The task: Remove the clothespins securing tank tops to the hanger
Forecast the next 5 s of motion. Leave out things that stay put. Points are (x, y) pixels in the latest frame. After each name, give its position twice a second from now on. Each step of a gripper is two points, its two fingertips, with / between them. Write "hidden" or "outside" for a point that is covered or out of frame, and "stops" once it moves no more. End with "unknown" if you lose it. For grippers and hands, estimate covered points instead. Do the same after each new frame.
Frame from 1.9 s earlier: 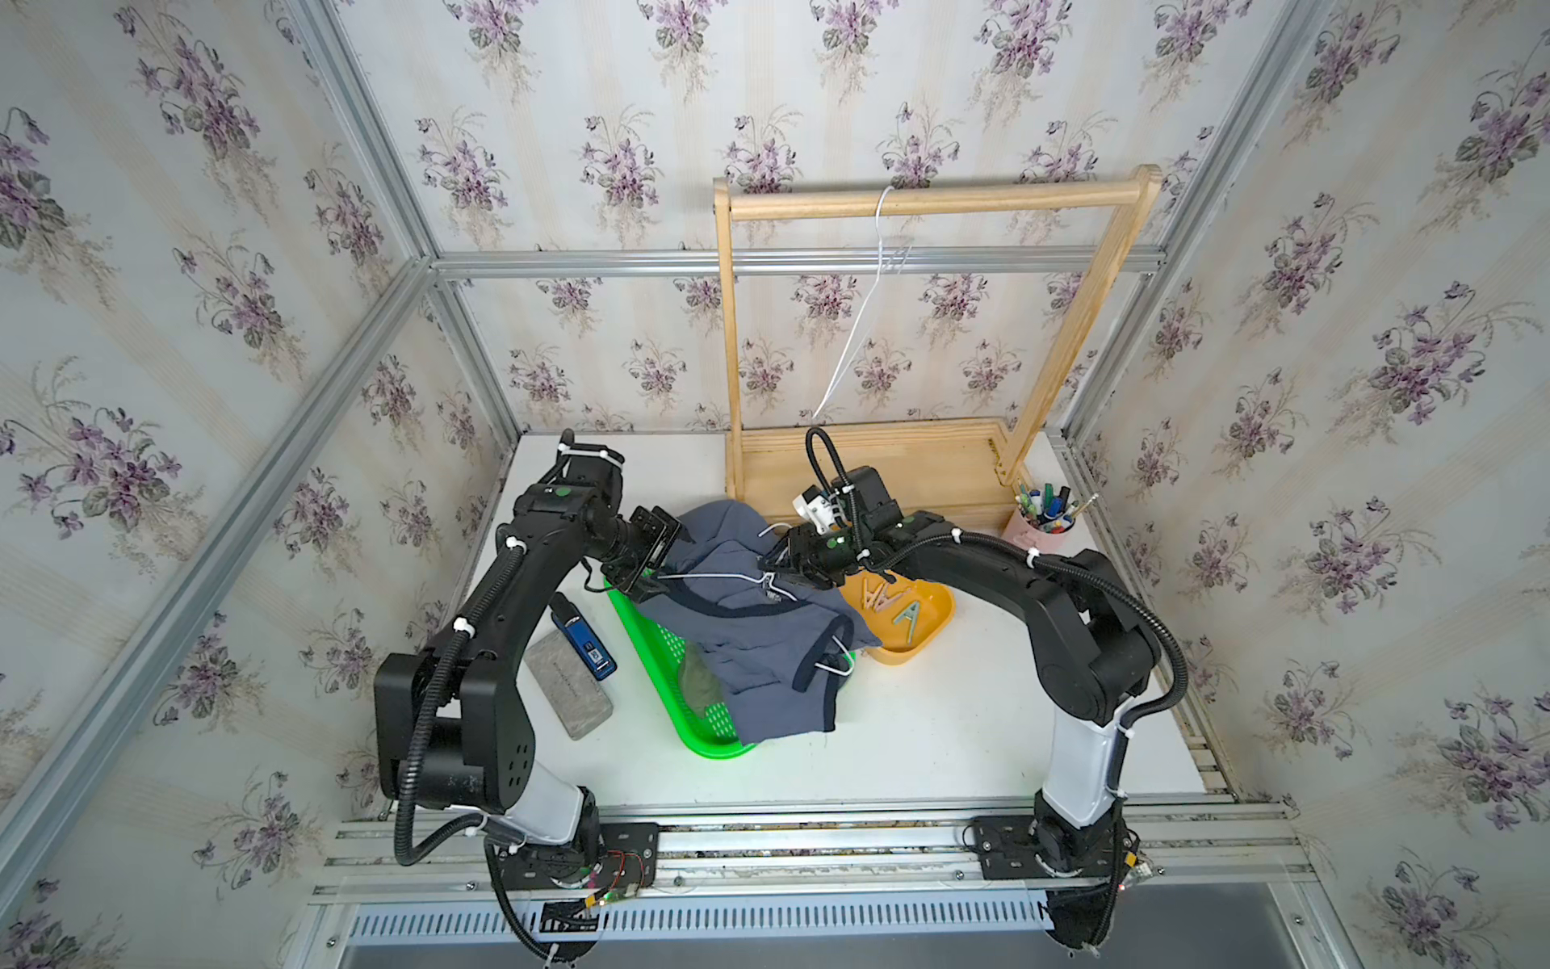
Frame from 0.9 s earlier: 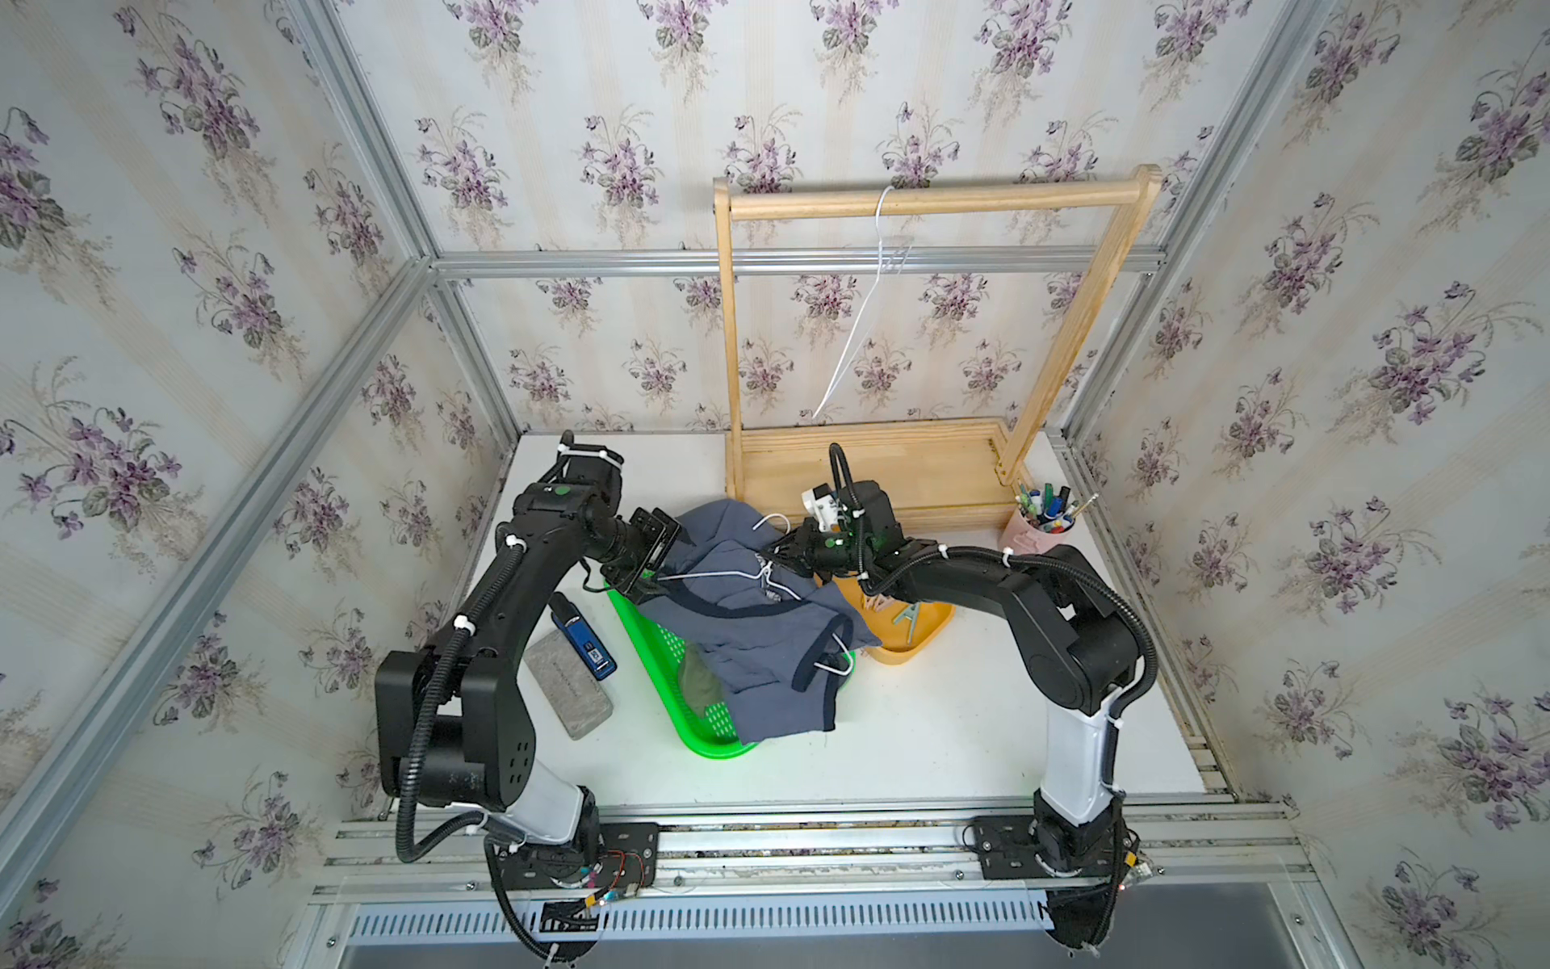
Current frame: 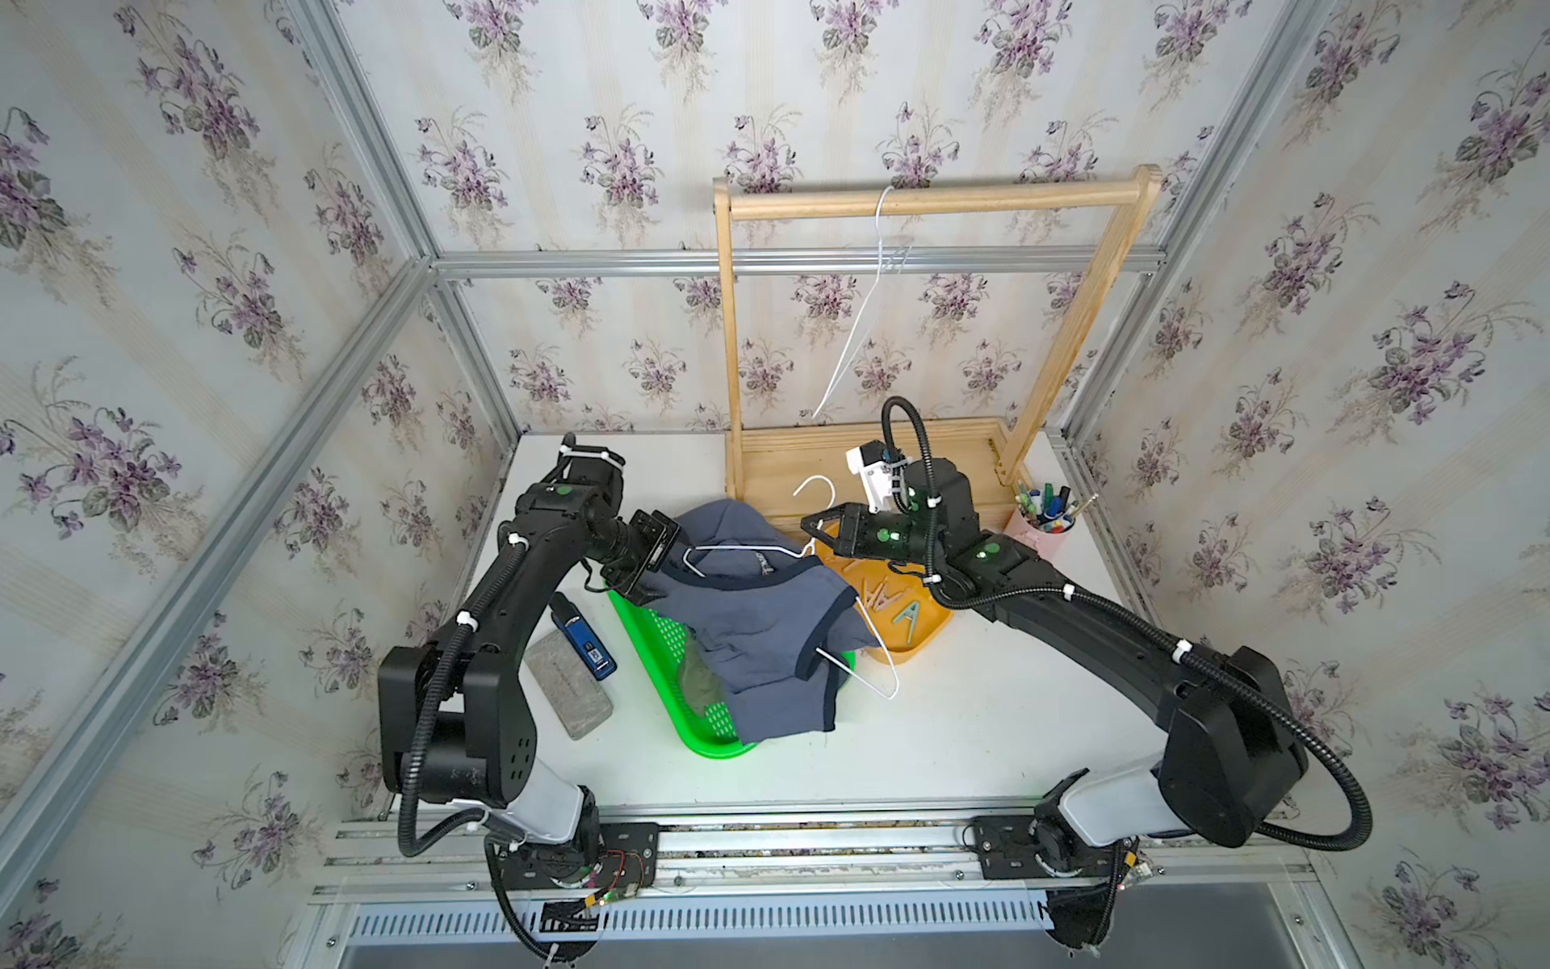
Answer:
white wire hanger: (802, 581) (751, 543) (704, 506) (674, 460) (671, 419) (784, 401) (952, 420) (991, 399) (1020, 375) (990, 315) (974, 295)
left gripper: (693, 543)/(659, 596) (711, 521)/(674, 578) (718, 506)/(679, 566) (691, 515)/(648, 576) (658, 519)/(612, 578) (656, 476)/(617, 522) (717, 432)/(681, 469) (754, 422)/(717, 457) (790, 414)/(751, 448) (773, 430)/(734, 463) (758, 432)/(719, 465)
right gripper: (802, 521)/(806, 528) (744, 478)/(749, 487) (689, 442)/(694, 452) (662, 401)/(666, 411) (661, 359)/(666, 369) (774, 324)/(779, 334) (954, 338)/(959, 348) (1004, 316)/(1007, 327) (1044, 291)/(1046, 303) (1010, 241)/(1012, 253) (997, 228)/(1000, 240)

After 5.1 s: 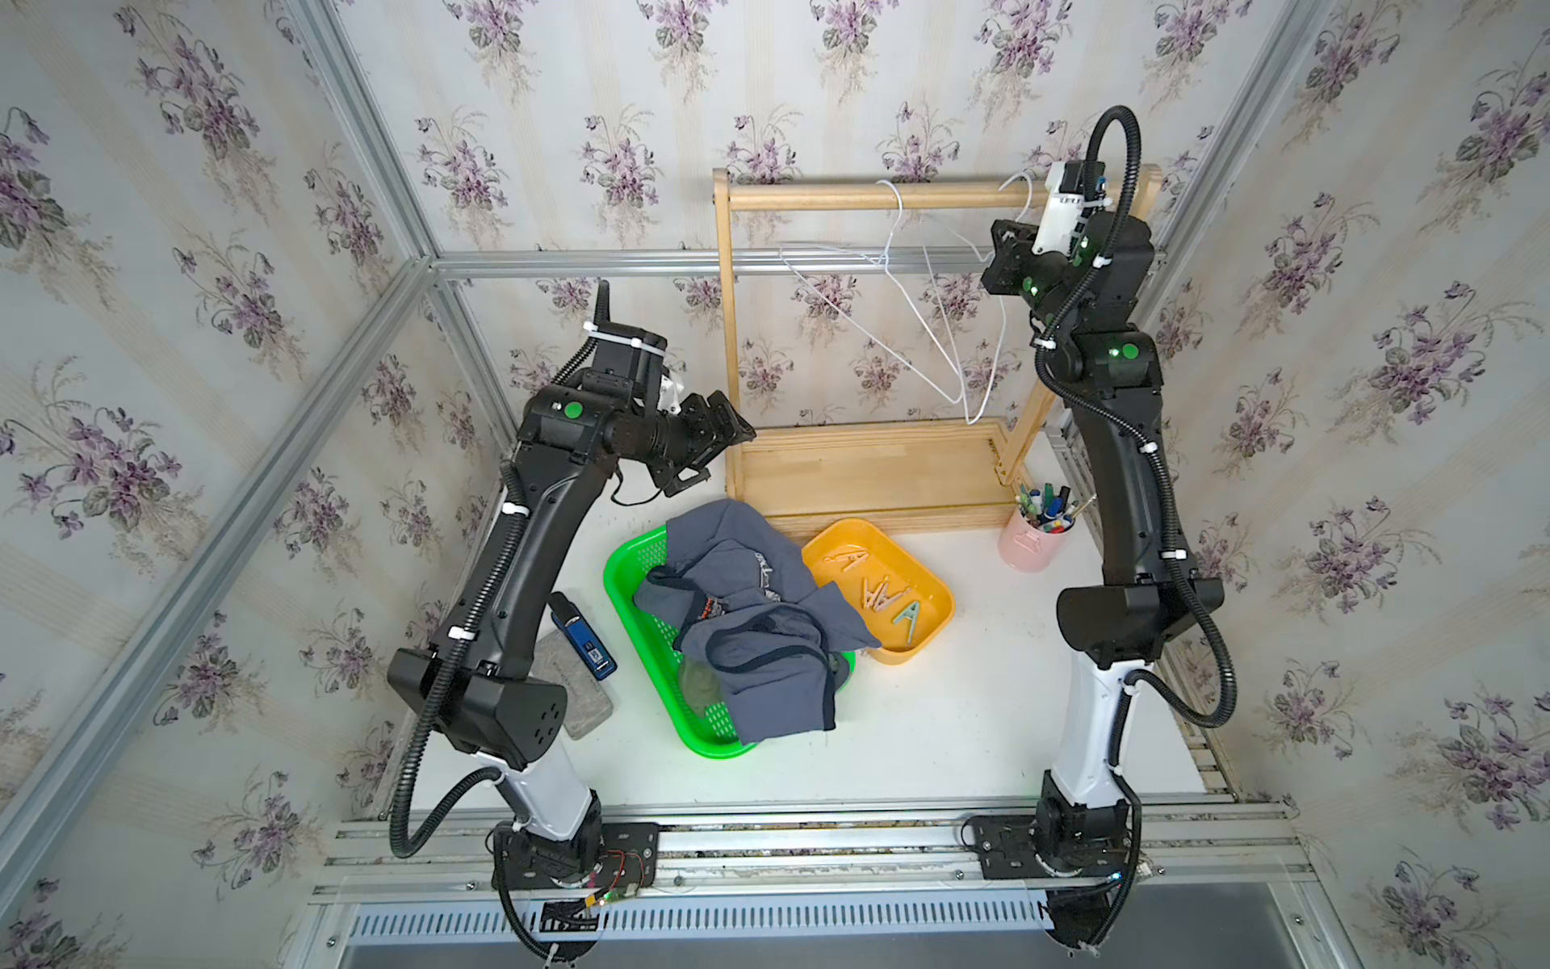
left gripper: (756, 431)/(717, 465) (754, 431)/(715, 465) (749, 433)/(712, 468) (746, 447)/(710, 480) (744, 496)/(715, 527) (761, 561)/(717, 594) (780, 558)/(742, 576) (760, 569)/(748, 574) (750, 545)/(740, 552) (741, 517)/(731, 524) (740, 553)/(729, 561)
right gripper: (995, 228)/(998, 240) (995, 220)/(998, 232) (987, 230)/(992, 258) (1005, 240)/(1003, 280) (1000, 381)/(1010, 424) (869, 552)/(890, 580) (848, 604)/(872, 631) (846, 603)/(871, 630) (833, 589)/(859, 616) (819, 578)/(848, 605) (817, 575)/(847, 601)

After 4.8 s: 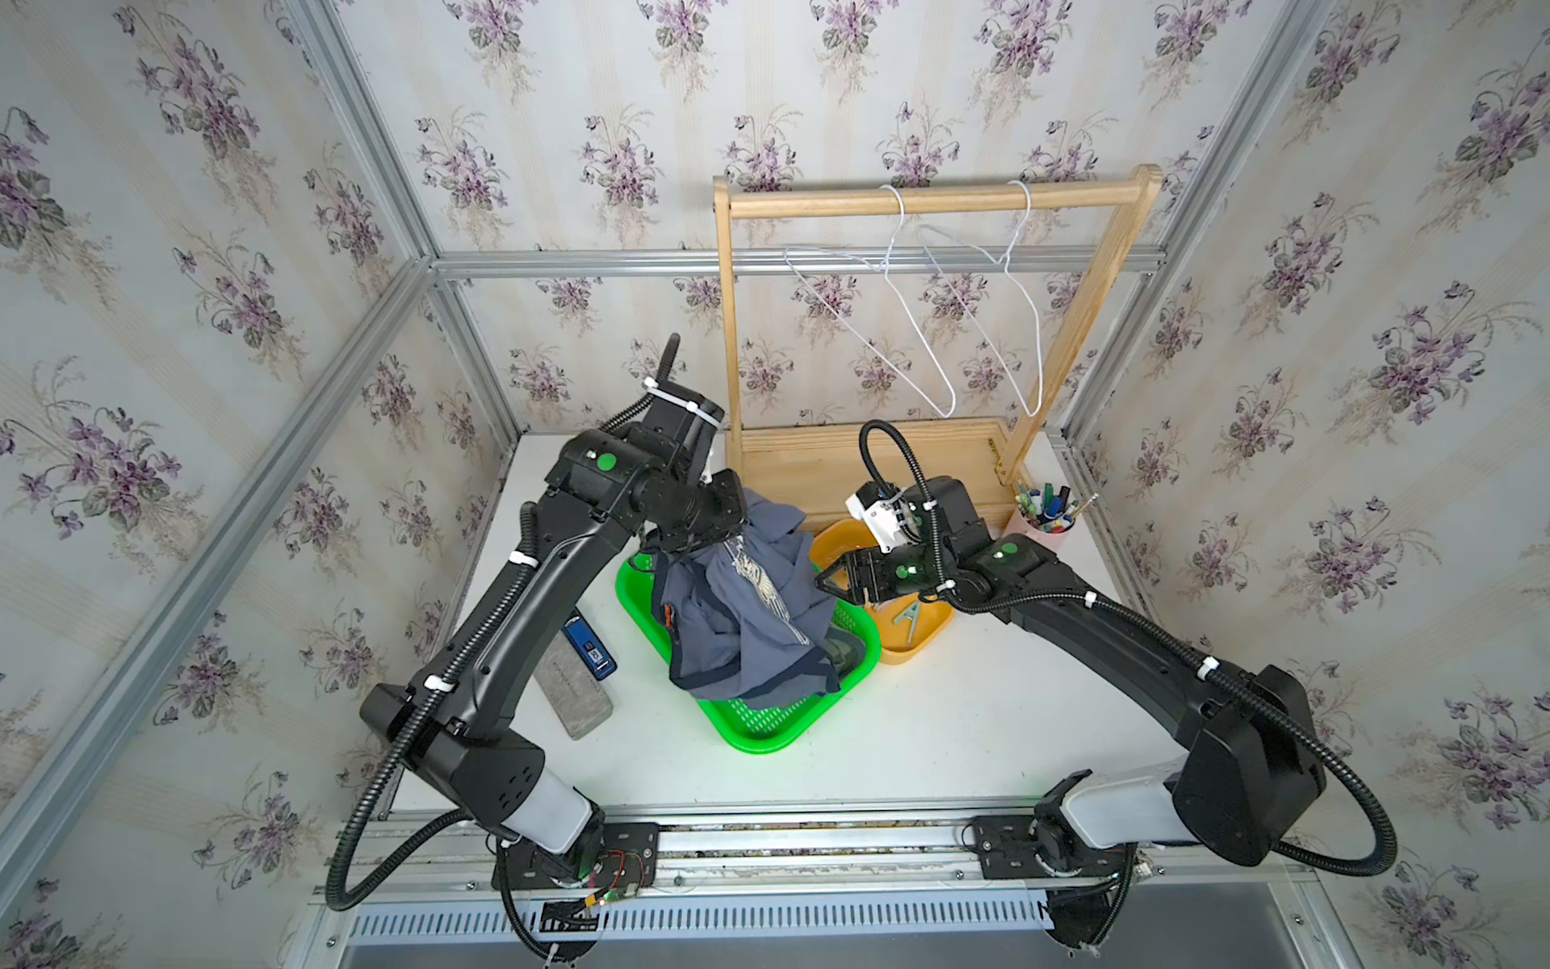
blue-gray tank top: (748, 598) (752, 631) (751, 639) (749, 638) (734, 637) (725, 640) (731, 647) (731, 647) (739, 642) (755, 638) (763, 637)
left gripper: (734, 528)/(724, 535) (752, 603)/(738, 612) (783, 569)/(749, 591) (698, 559)/(681, 591) (661, 577)/(654, 611) (645, 581)/(645, 616) (619, 569)/(628, 606) (601, 584)/(610, 616) (629, 569)/(632, 601) (655, 565)/(656, 598) (668, 565)/(668, 601)
right gripper: (816, 577)/(845, 603) (818, 570)/(849, 597) (854, 540)/(881, 571) (926, 523)/(937, 553) (951, 549)/(955, 579) (964, 564)/(961, 596) (977, 547)/(968, 582) (980, 546)/(972, 582) (978, 545)/(971, 581) (980, 555)/(973, 593) (985, 555)/(976, 594)

